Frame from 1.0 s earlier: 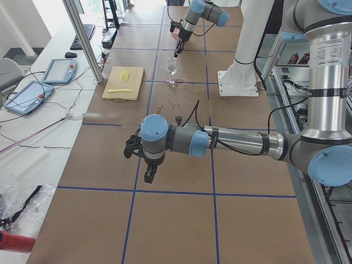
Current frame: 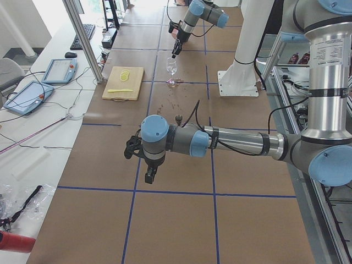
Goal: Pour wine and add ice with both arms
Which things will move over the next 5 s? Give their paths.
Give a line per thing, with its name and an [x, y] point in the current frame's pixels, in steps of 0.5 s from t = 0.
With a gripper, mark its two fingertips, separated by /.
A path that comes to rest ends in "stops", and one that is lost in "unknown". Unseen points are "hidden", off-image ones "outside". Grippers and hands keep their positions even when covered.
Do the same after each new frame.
robot's left gripper: [151, 180]/[158, 161] [151, 180]/[158, 161] [155, 186]/[161, 167] [162, 194]/[167, 175] [163, 194]/[168, 175] [163, 193]/[168, 174] [163, 190]/[168, 171] [161, 188]/[167, 169] stops
robot's right gripper: [172, 58]/[172, 53] [173, 57]/[173, 50] [166, 48]/[166, 41] [162, 32]/[160, 25] [167, 19]/[163, 13] [177, 10]/[176, 5] [181, 7]/[181, 2] stops

